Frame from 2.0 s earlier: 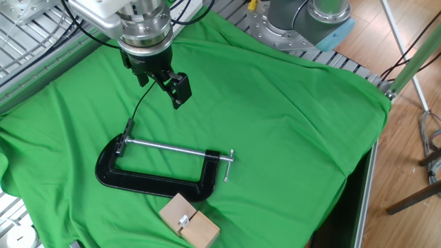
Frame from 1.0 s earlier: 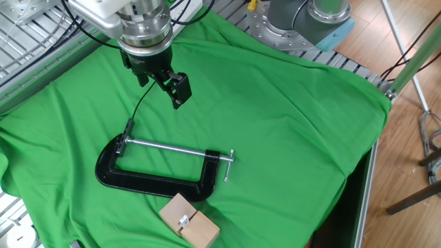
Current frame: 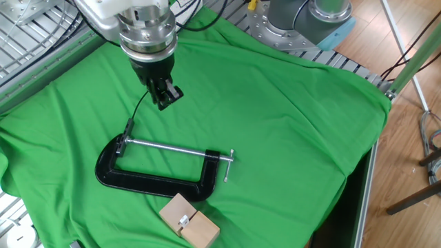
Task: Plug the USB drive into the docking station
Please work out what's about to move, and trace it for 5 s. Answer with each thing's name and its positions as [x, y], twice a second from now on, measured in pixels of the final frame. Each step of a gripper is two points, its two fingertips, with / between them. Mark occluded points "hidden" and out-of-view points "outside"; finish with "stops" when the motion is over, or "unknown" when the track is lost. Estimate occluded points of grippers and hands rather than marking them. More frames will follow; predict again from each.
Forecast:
gripper: [162, 104]/[161, 104] [169, 110]/[169, 110] [174, 111]/[173, 110] [178, 109]/[177, 109] [184, 131]/[183, 131] [191, 152]/[191, 152] [199, 157]/[193, 153] [198, 179]/[190, 173] [208, 188]/[194, 178] [204, 212]/[190, 202] [193, 218]/[180, 208]

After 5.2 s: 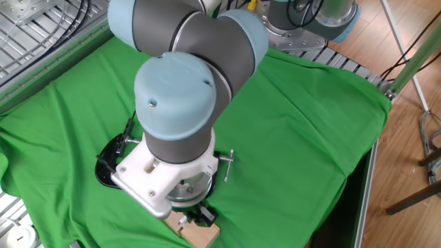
gripper: [193, 218]/[179, 207] [193, 220]/[180, 209] [192, 223]/[179, 212] [191, 226]/[179, 215] [193, 222]/[180, 211] [195, 222]/[182, 211] [194, 223]/[182, 212] [192, 225]/[180, 214] stops

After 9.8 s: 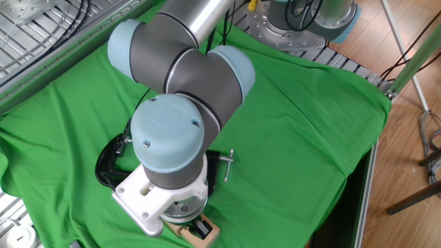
small silver USB drive: hidden hidden hidden hidden hidden [156, 185] [147, 180] [125, 166] [111, 145] [106, 138] [104, 134]
gripper: [187, 222]/[186, 221] [189, 222]/[188, 221] [191, 218]/[189, 217] [195, 217]/[194, 217] [191, 213]/[191, 213] [161, 187]/[161, 186] [152, 179]/[152, 178] [127, 161]/[127, 161] [116, 143]/[115, 142] [112, 137]/[111, 137] [109, 133]/[109, 133]

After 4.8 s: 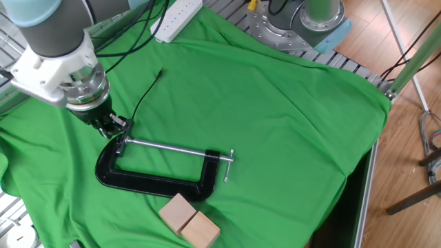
small silver USB drive: [103, 134] [106, 136] [111, 141] [115, 144] stops
gripper: [110, 134]/[109, 134] [111, 134]/[110, 134] [117, 143]/[116, 143] stops

